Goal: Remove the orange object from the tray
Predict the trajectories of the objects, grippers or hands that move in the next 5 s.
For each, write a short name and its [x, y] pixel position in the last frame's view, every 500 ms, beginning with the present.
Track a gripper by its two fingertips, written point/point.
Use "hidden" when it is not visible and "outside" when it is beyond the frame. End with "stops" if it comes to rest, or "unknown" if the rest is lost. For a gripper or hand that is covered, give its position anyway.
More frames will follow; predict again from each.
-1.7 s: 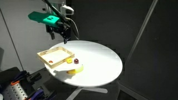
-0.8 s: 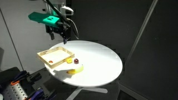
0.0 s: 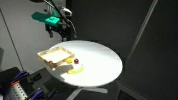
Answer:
gripper: [62, 42]/[52, 38] [62, 42]/[52, 38] [62, 43]/[52, 40] [63, 45]/[54, 43] [63, 48]/[53, 45] [62, 48]/[53, 45] [62, 48]/[53, 45] [61, 48]/[52, 46] [60, 47]/[51, 45] [59, 50]/[50, 48] [59, 53]/[51, 52]

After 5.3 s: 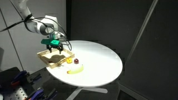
gripper: [60, 54]/[51, 53] [60, 55]/[52, 53] [60, 55]/[52, 53] [59, 55]/[52, 53] [59, 55]/[52, 54] [59, 55]/[52, 54] [59, 56]/[51, 54] [59, 56]/[51, 54] [58, 56]/[50, 55] stops

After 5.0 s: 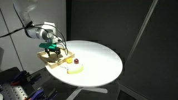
gripper: [58, 57]/[50, 56] [58, 58]/[50, 57] [57, 58]/[50, 57] [57, 59]/[49, 57] [57, 59]/[49, 58] [56, 60]/[48, 59] [57, 60]/[49, 59] [57, 61]/[49, 59] [56, 61]/[49, 59] stops

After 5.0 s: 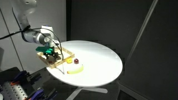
small orange fruit: [51, 62] [51, 62] [51, 62] [51, 62] [51, 62] [50, 60] [50, 58] [50, 55] [52, 52] [57, 52] [62, 53]
gripper: [55, 61]/[48, 59] [55, 61]/[48, 59] [55, 62]/[47, 60] [55, 62]/[47, 60] [54, 63]/[48, 61] [53, 62]/[49, 61] [53, 59]/[49, 58] [52, 55]/[48, 54] [55, 53]/[51, 52] [60, 53]/[56, 51] [65, 53]/[62, 52]

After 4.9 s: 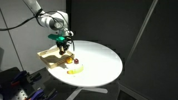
small orange fruit: [62, 53] [66, 54] [70, 56] [74, 57] [74, 57] [75, 57] [79, 57] [82, 60] [85, 63] [86, 66] [84, 69]
gripper: [64, 53]/[61, 52] [69, 54]/[65, 52] [74, 56]/[71, 54] [76, 58]/[74, 56] [76, 58]/[73, 56] [77, 58]/[74, 56] [81, 58]/[78, 56] [85, 60]/[82, 58] [87, 64]/[85, 61] [89, 67]/[86, 64] [87, 70]/[84, 67]

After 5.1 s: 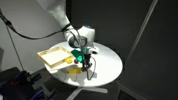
small orange fruit: [84, 69] [81, 71] [81, 72] [80, 73] [80, 74] [80, 75] stops
gripper: [86, 70]/[84, 67] [84, 71]/[81, 68] [83, 73]/[81, 70] [83, 74]/[80, 70] [83, 74]/[80, 71] [83, 75]/[80, 72] [84, 75]/[79, 70] [85, 75]/[79, 69] [84, 71]/[78, 65] [79, 66]/[73, 61] [75, 62]/[68, 58]

